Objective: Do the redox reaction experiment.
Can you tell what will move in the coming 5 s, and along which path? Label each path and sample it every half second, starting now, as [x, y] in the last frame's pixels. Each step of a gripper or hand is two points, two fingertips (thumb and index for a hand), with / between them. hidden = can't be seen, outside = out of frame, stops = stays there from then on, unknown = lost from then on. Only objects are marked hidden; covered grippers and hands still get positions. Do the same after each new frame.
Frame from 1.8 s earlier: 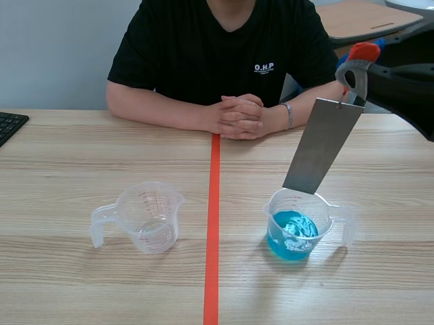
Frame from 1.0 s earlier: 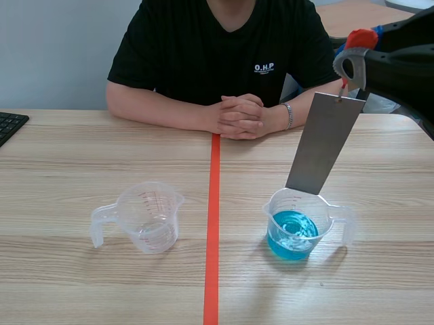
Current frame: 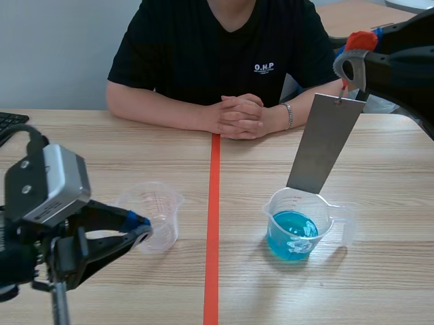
robot's left gripper: [145, 224]/[145, 224] [221, 211]/[221, 211] [249, 193]/[249, 193] [253, 184]/[253, 184] [262, 186]/[262, 186] [264, 182]/[264, 182] [264, 180]/[264, 180] [264, 180]/[264, 180] [246, 189]/[246, 189] [158, 216]/[158, 216] [28, 306]/[28, 306]

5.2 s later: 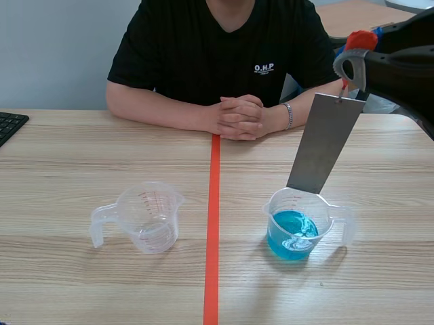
metal plate with red clip: [330, 128] [306, 117] [259, 115] [168, 116] [111, 140] [122, 143] [128, 150] [137, 161] [141, 180] [142, 188] [142, 195]
robot's right gripper: [344, 65]/[345, 63] [321, 49]/[322, 47] [261, 48]/[262, 46] [150, 44]/[151, 41] [70, 77]/[71, 74] [93, 87]/[94, 85] [107, 98]/[108, 97] [112, 112]/[113, 110] [116, 138]/[118, 135] [102, 157]/[125, 118] [55, 224]/[89, 161]

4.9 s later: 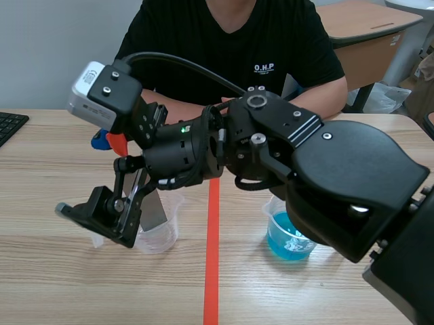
metal plate with red clip: [141, 188] [144, 225] [144, 233] stops
hand on the left: outside [261, 107]/[260, 116] [261, 107]/[260, 116] [261, 107]/[259, 114] [261, 107]/[259, 114] [262, 107]/[260, 114] [261, 107]/[260, 114] [260, 105]/[259, 113] [227, 106]/[218, 112] [86, 127]/[54, 120] [22, 130]/[3, 123]
hand on the right: [222, 98]/[222, 110] [222, 98]/[222, 110] [222, 98]/[223, 110] [222, 99]/[223, 110] [222, 99]/[223, 110] [222, 99]/[223, 110] [222, 98]/[223, 110] [221, 97]/[222, 108] [218, 94]/[220, 107] [209, 105]/[215, 118] [213, 111]/[219, 121]
robot's left gripper: outside outside outside outside outside [24, 204]/[78, 257] [72, 175]/[120, 229] [86, 181]/[133, 231] stops
robot's right gripper: [63, 210]/[95, 149] outside/[52, 154] [125, 142]/[172, 82] [236, 168]/[283, 123] [303, 200]/[360, 149] [305, 209]/[364, 157] stops

